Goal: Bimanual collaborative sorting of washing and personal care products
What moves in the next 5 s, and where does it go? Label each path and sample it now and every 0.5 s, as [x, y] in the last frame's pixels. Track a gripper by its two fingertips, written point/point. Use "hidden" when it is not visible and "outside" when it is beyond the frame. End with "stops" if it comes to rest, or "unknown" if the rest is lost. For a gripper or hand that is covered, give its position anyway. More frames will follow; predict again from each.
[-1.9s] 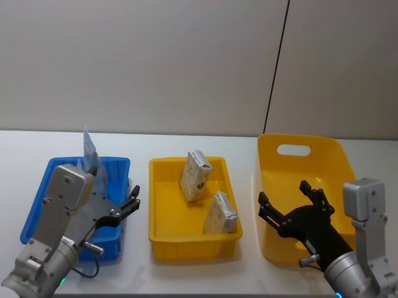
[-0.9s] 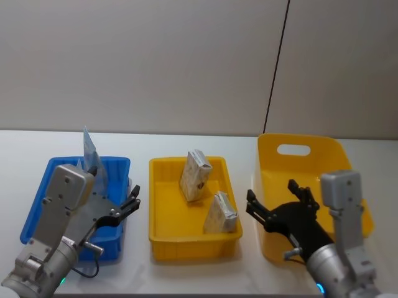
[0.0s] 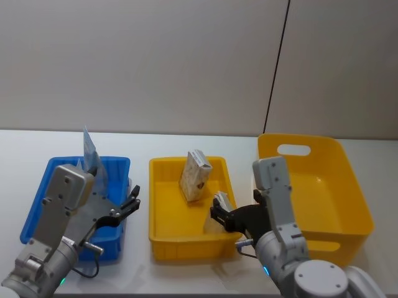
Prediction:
beige tissue pack: [221, 216] [221, 216] [221, 216] [220, 216] [220, 214] [220, 210] [216, 195] [225, 176] [260, 152] [298, 158] [321, 191]
robot's right gripper: [217, 201]/[255, 191] [207, 208]/[244, 198] [203, 213]/[240, 204] [200, 212]/[232, 204] [209, 207]/[224, 204] [212, 202]/[223, 199] [210, 181]/[221, 178] [227, 149]/[229, 148] [261, 122]/[264, 121] [301, 121]/[303, 120] [312, 137]/[323, 134]

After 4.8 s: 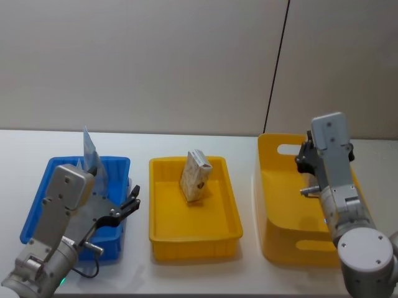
beige tissue pack: [320, 166] [322, 228] stops
robot's left gripper: [95, 168]/[135, 188] [95, 168]/[135, 188] [95, 168]/[135, 188] [95, 168]/[135, 188] [77, 167]/[119, 185] [59, 172]/[102, 187] [58, 185]/[99, 199] [59, 194]/[98, 207] [60, 192]/[97, 205] [67, 191]/[95, 201] [73, 193]/[87, 198]
robot's right gripper: [313, 131]/[317, 130] [306, 141]/[329, 134] [285, 143]/[326, 129] [260, 141]/[301, 125] [249, 140]/[290, 123] [246, 140]/[288, 122] stops

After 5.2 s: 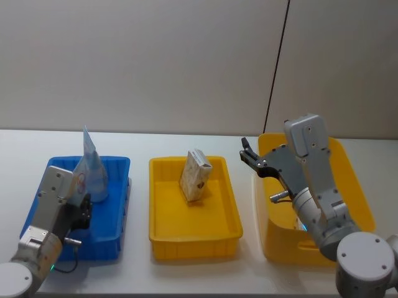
blue and white cleanser tube: [78, 196] [76, 183] [81, 158] [107, 149] [134, 143] [156, 140] [162, 140] [169, 140] stops
robot's left gripper: [73, 192]/[86, 197] [71, 175]/[83, 179] [74, 150]/[86, 155] [100, 138]/[111, 144] [136, 131]/[146, 138] [158, 130]/[169, 137] [166, 129]/[176, 137] stops
robot's right gripper: [245, 140]/[286, 122] [245, 140]/[286, 122] [245, 140]/[286, 122] [245, 140]/[286, 122] [245, 140]/[286, 122] [245, 140]/[286, 122] [235, 145]/[274, 125] [212, 159]/[248, 133] [186, 175]/[216, 144] [178, 174]/[207, 144] [165, 175]/[192, 145]

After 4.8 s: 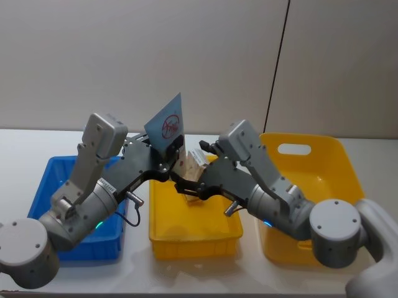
blue and white cleanser tube: [169, 140] [169, 140] [169, 140] [169, 140] [174, 137] [183, 133] [199, 129] [223, 125] [251, 125] [280, 133] [308, 140]
robot's left gripper: [169, 129]/[179, 136] [169, 129]/[179, 136] [169, 129]/[179, 136] [169, 129]/[179, 136] [166, 126]/[184, 139] [158, 121]/[191, 145] stops
robot's right gripper: [172, 173]/[200, 143] [157, 176]/[183, 145] [155, 166]/[175, 144] [155, 161]/[172, 143] [156, 155]/[174, 137] [162, 151]/[180, 134] [182, 146]/[202, 131] [207, 140]/[228, 128] [240, 136]/[263, 128] [280, 144]/[304, 141] [304, 163]/[328, 162]

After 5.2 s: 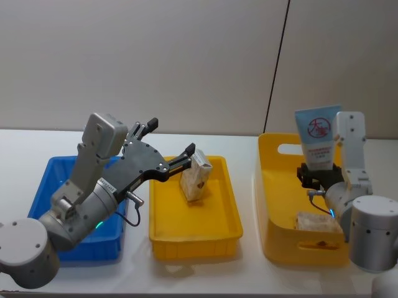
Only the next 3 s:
blue and white cleanser tube: [320, 143] [315, 187] [314, 186] [321, 177] [321, 176] [309, 185] [300, 193]
robot's right gripper: [305, 165]/[329, 164] [298, 165]/[337, 163] [298, 163]/[337, 160] [305, 152]/[344, 148] [311, 152]/[349, 149] [304, 164]/[340, 164] [290, 162]/[325, 163]

